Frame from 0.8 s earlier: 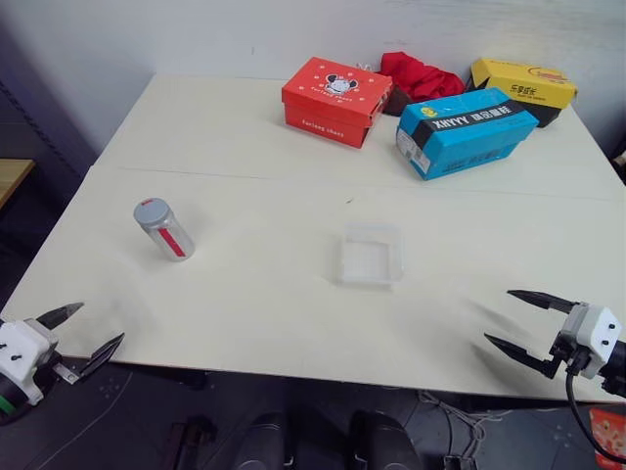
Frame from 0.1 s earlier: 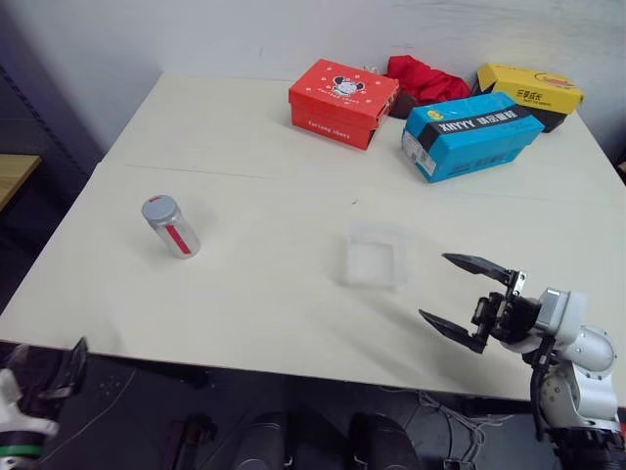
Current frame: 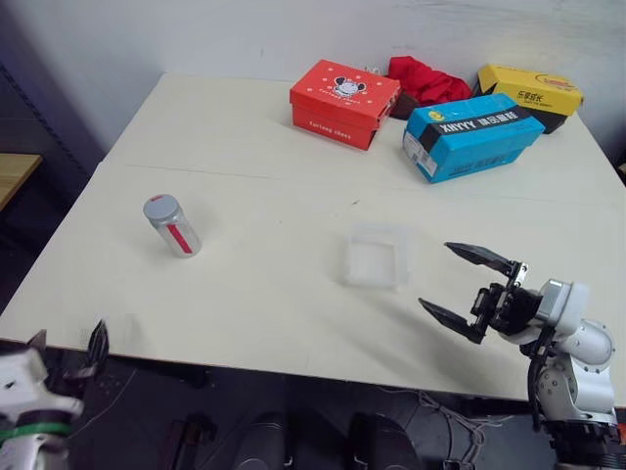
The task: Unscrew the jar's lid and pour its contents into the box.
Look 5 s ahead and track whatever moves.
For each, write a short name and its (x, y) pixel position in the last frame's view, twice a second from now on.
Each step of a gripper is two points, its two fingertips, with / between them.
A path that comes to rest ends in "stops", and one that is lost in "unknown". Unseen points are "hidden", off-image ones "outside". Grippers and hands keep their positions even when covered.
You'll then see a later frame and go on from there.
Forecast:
silver jar with red stripe: (175, 228) (174, 229) (177, 229) (179, 226) (190, 195) (292, 251) (309, 249) (321, 262) (326, 271) (324, 249) (331, 253)
grey jar lid: (161, 208) (160, 208) (164, 208) (167, 206) (176, 173) (291, 226) (307, 225) (321, 239) (326, 250) (322, 223) (331, 227)
left gripper: (44, 330)/(103, 319) (112, 255)/(163, 246) (149, 222)/(191, 213) (157, 217)/(192, 209) (177, 180)/(210, 189) (301, 230)/(311, 261) (315, 228)/(324, 263) (327, 239)/(336, 280) (333, 247)/(342, 291) (330, 225)/(343, 262) (338, 228)/(350, 265)
right gripper: (444, 244)/(419, 299) (444, 251)/(419, 304) (445, 252)/(417, 303) (445, 246)/(413, 295) (441, 243)/(410, 288) (347, 199)/(329, 252) (319, 195)/(299, 245) (305, 213)/(297, 261) (307, 227)/(311, 277) (317, 183)/(307, 241) (309, 182)/(290, 237)

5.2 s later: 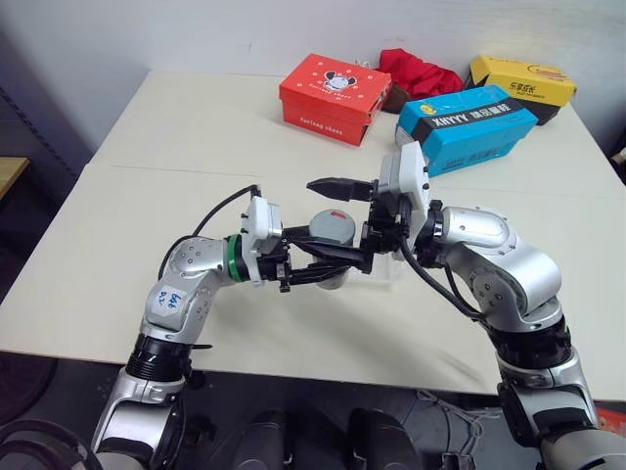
silver jar with red stripe: (332, 254) (325, 258) (325, 262) (326, 262) (321, 259) (305, 239) (311, 203) (332, 177) (365, 155) (381, 169) (328, 170)
grey jar lid: (332, 228) (326, 234) (325, 240) (326, 240) (357, 233) (484, 222) (505, 275) (517, 282) (524, 285) (525, 285) (514, 279)
left gripper: (339, 229)/(350, 265) (333, 237)/(344, 270) (332, 241)/(343, 277) (332, 241)/(343, 277) (329, 238)/(340, 274) (314, 221)/(324, 251) (318, 190)/(330, 213) (331, 174)/(350, 186) (365, 164)/(379, 146) (393, 173)/(403, 172) (333, 169)/(350, 172)
right gripper: (306, 186)/(287, 239) (336, 198)/(328, 249) (338, 204)/(331, 257) (311, 211)/(305, 264) (345, 210)/(336, 245) (487, 205)/(463, 221) (505, 258)/(477, 274) (478, 253)/(451, 297) (475, 267)/(445, 307) (477, 268)/(443, 305) (469, 262)/(437, 301)

